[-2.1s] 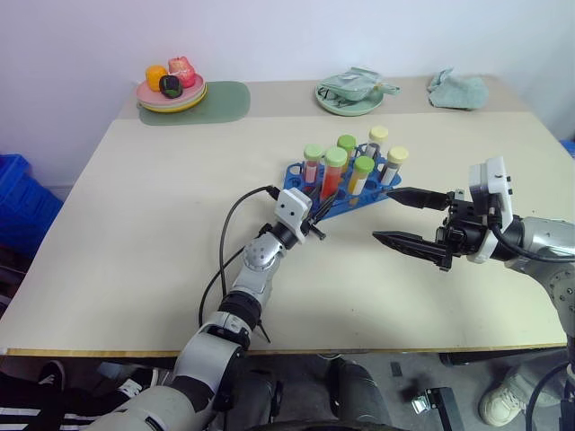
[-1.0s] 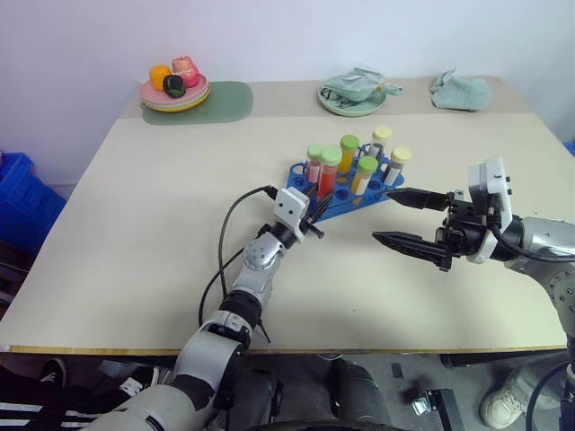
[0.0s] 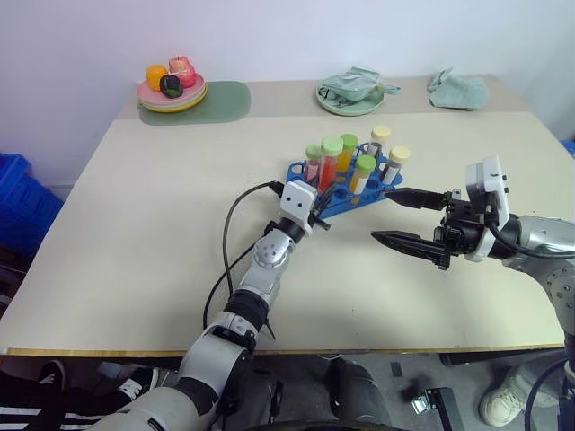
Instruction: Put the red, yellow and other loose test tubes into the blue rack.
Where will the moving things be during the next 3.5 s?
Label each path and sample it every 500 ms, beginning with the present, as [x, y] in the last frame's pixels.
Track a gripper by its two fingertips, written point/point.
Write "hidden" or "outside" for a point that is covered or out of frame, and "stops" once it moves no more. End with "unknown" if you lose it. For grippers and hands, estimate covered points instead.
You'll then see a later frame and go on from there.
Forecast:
red test tube with light green cap: [327, 168] [332, 174] [329, 177] [330, 176] [331, 178] [329, 182] [327, 187] [325, 189]
left gripper: [318, 177]/[336, 183] [321, 184]/[338, 190] [319, 187]/[336, 193] [321, 185]/[337, 191] [315, 186]/[333, 195] [298, 188]/[322, 205] [282, 189]/[311, 215] [254, 188]/[285, 216]

